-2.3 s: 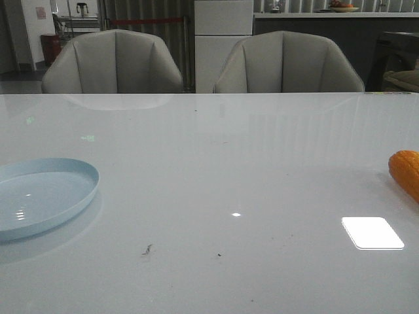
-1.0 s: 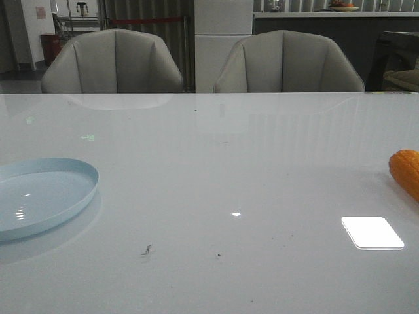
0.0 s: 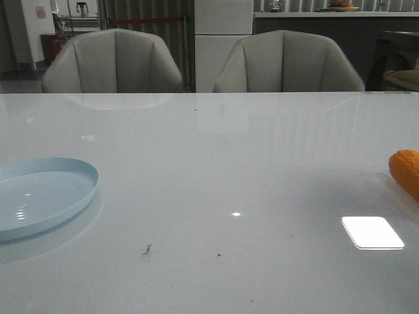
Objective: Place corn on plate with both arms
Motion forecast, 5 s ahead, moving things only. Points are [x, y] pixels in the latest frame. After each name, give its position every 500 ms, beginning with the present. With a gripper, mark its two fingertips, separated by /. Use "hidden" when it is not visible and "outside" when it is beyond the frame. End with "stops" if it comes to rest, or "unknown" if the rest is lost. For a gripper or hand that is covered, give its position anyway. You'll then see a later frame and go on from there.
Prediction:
light blue plate: [30, 198] [30, 198] [30, 198] [30, 198] [30, 198] [30, 198] [45, 172] [82, 134] [126, 153] [170, 172] [203, 186]
robot's left gripper: outside outside outside outside outside outside outside [35, 126]/[43, 123] [138, 161]/[145, 158] [143, 176]/[159, 172] [132, 125]/[162, 123]

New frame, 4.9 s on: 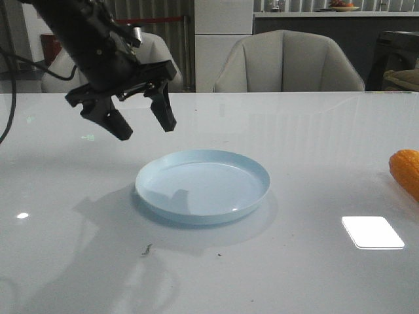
orange corn cob: [415, 177] [415, 177] [415, 177] [415, 177] [415, 177] [415, 177] [414, 175] [402, 154] [390, 133] [285, 95] [206, 161]
robot's left gripper: [138, 143]/[172, 136] [68, 7]/[98, 4] outside outside outside outside outside outside outside outside outside
robot's right gripper: outside outside outside outside outside outside outside [412, 194]/outside [386, 160]/outside [254, 91]/[282, 99] [172, 165]/[202, 169]

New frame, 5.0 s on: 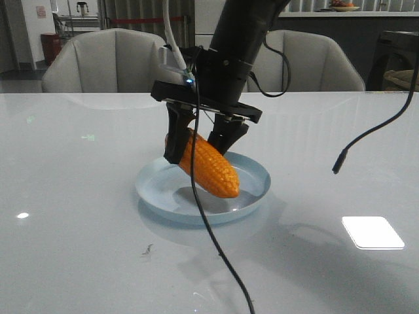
orange corn cob: [204, 164] [200, 182] stops
robot's right gripper: [171, 166]/[202, 170] [167, 169]/[203, 173] [207, 30]/[241, 41] outside outside outside outside stops

